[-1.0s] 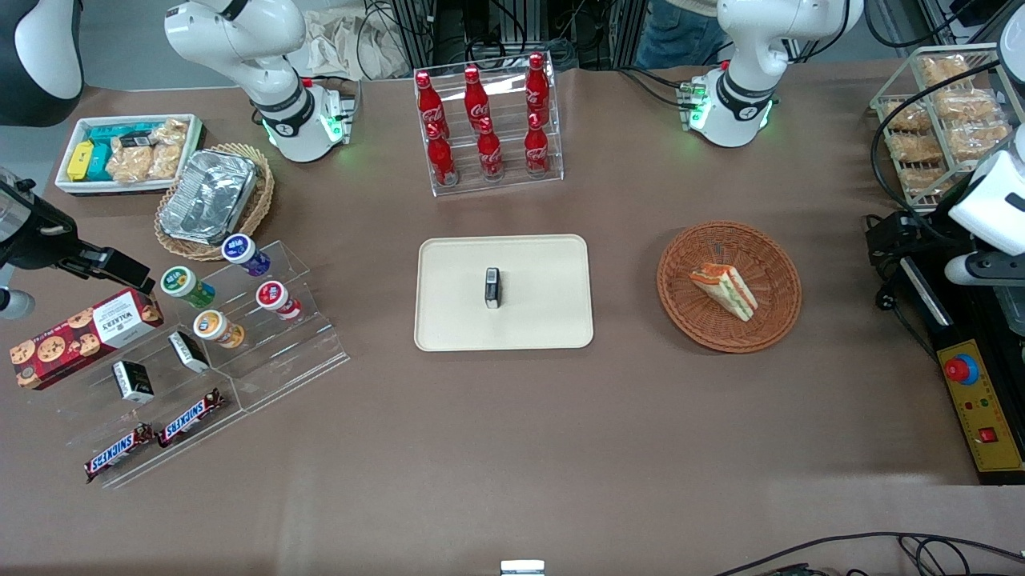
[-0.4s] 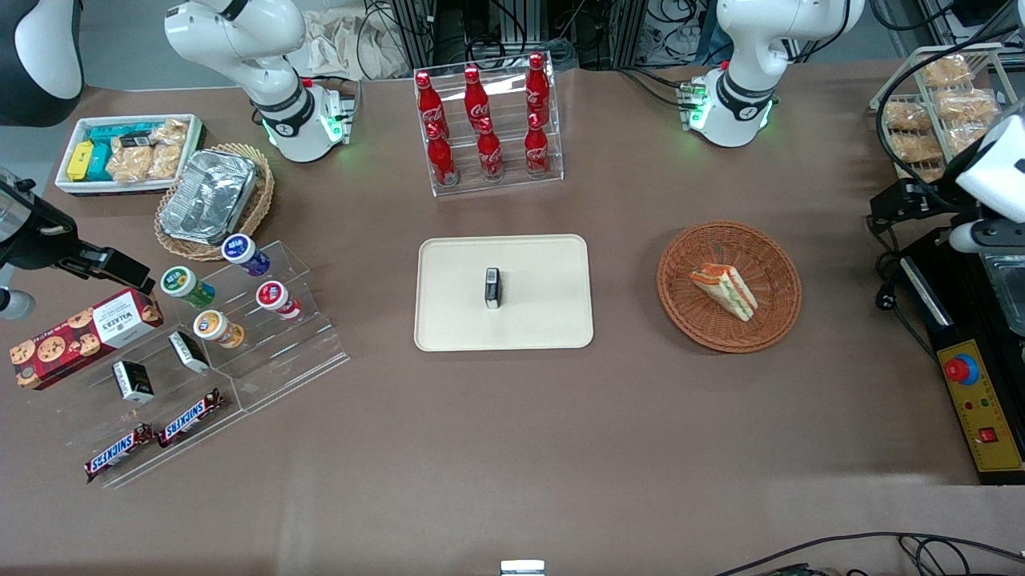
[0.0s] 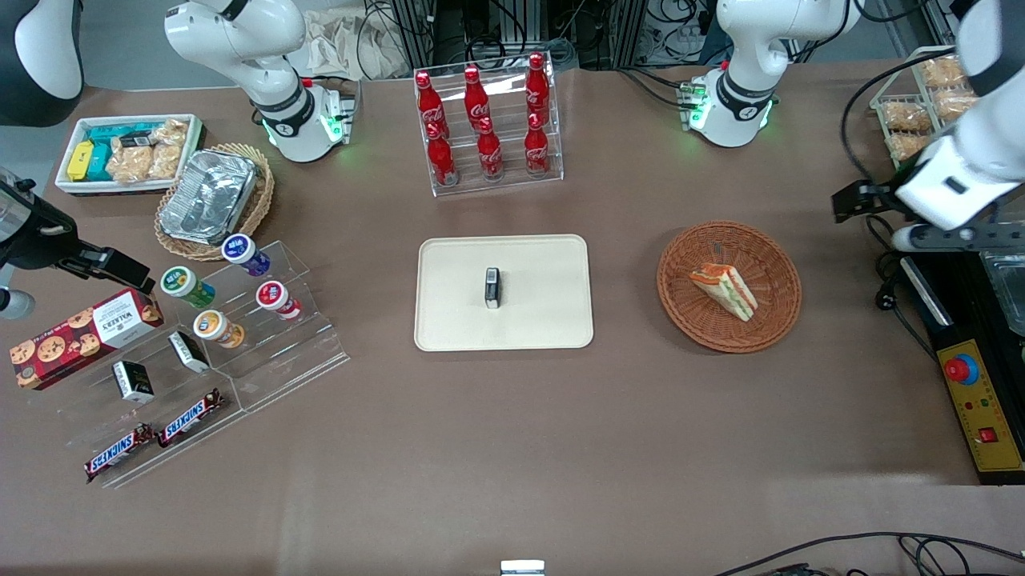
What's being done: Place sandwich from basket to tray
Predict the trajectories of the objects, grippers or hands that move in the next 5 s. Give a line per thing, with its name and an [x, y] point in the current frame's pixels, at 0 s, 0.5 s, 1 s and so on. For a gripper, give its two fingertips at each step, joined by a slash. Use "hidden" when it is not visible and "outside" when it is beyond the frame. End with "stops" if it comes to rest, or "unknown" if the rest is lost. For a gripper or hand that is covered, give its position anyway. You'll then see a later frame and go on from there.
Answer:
wrapped triangular sandwich: [725, 290] [725, 290] [725, 290] [725, 290] [725, 290] [725, 290] [724, 291] [743, 284] [781, 272] [777, 268] [722, 273]
gripper: [840, 217]/[902, 216] [783, 228]/[835, 220] [752, 254]/[792, 234] [729, 289]/[758, 260] [724, 294]/[752, 266] [714, 295]/[741, 267] [714, 297]/[726, 283] [733, 284]/[743, 274] [780, 268]/[787, 262] [788, 256]/[796, 251] [714, 245]/[723, 242]

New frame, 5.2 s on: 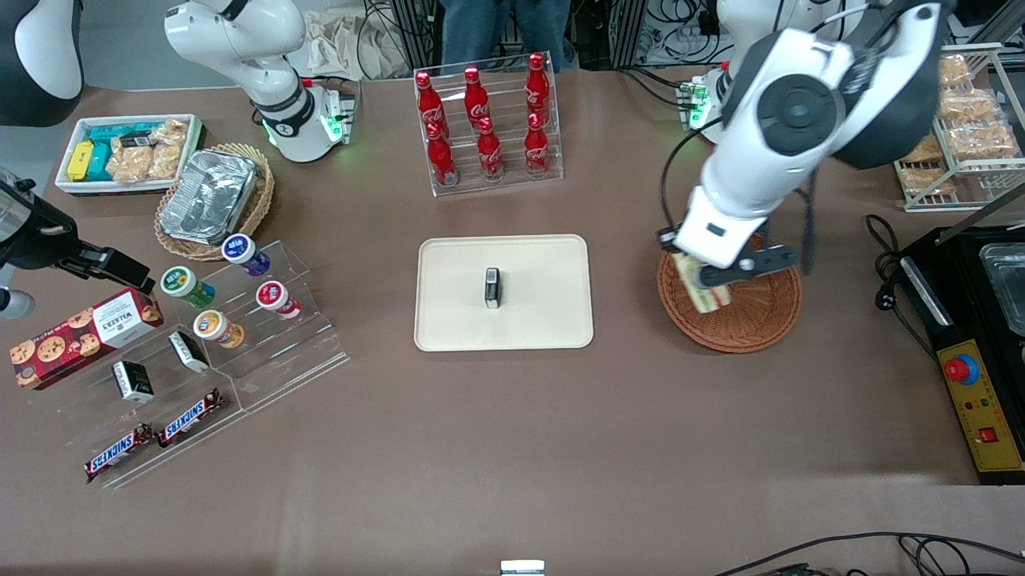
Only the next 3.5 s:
wrapped triangular sandwich: [700, 275] [612, 287] [564, 293] stops
gripper: [686, 253]/[695, 250] [596, 273]/[605, 272] [545, 273]/[552, 273] [553, 277]/[563, 278] [547, 279]/[586, 281] [628, 272]/[677, 259] [754, 284]/[811, 269] [857, 261]/[927, 260]

